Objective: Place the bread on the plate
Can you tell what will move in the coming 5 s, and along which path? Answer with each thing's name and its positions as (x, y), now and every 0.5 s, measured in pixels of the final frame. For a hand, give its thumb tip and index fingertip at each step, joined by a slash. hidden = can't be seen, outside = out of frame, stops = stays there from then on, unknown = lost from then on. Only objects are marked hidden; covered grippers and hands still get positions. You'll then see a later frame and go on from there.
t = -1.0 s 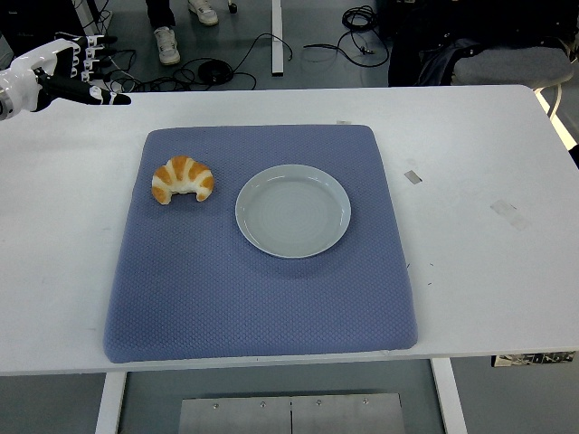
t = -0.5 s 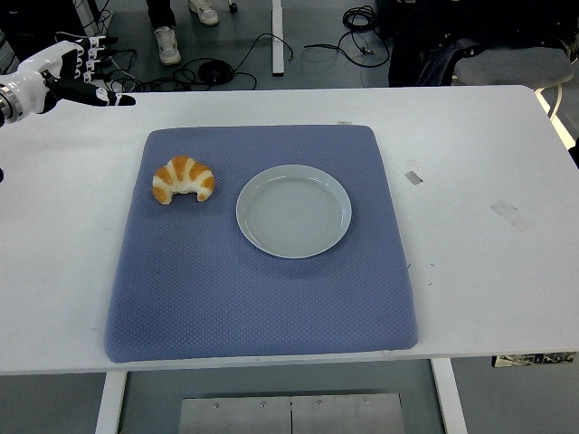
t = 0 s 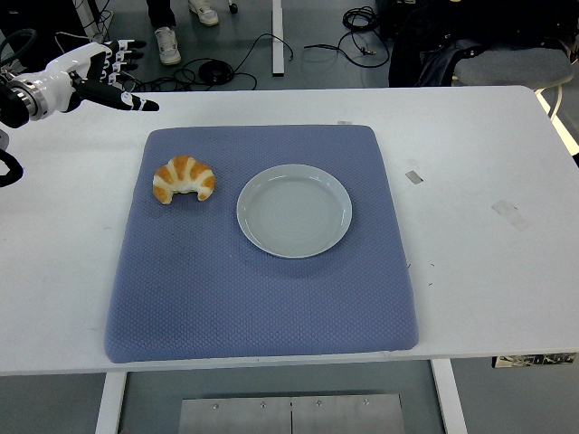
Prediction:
white and black robot hand: (158, 107)/(146, 43) (165, 139)/(165, 70) (183, 159)/(195, 89) (178, 179)/(196, 110) (169, 192)/(191, 125) (162, 192)/(182, 126) (174, 195)/(195, 139) (179, 197)/(201, 148) (176, 196)/(195, 159) (176, 189)/(192, 163) (183, 173)/(198, 147)

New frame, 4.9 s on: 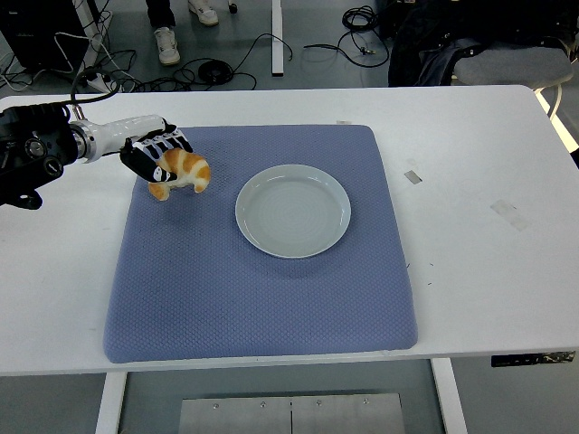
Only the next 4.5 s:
croissant bread: (179, 173) (210, 155) (255, 156) (278, 168) (283, 180) (278, 187) (281, 188) stops
white and black robot hand: (176, 177)/(192, 151) (206, 159)/(221, 133) (252, 161)/(268, 134) (274, 172)/(292, 145) (279, 185)/(297, 159) (274, 191)/(293, 163) (273, 190)/(296, 140) (253, 143)/(266, 84) (225, 117)/(230, 57) (209, 105)/(209, 46)

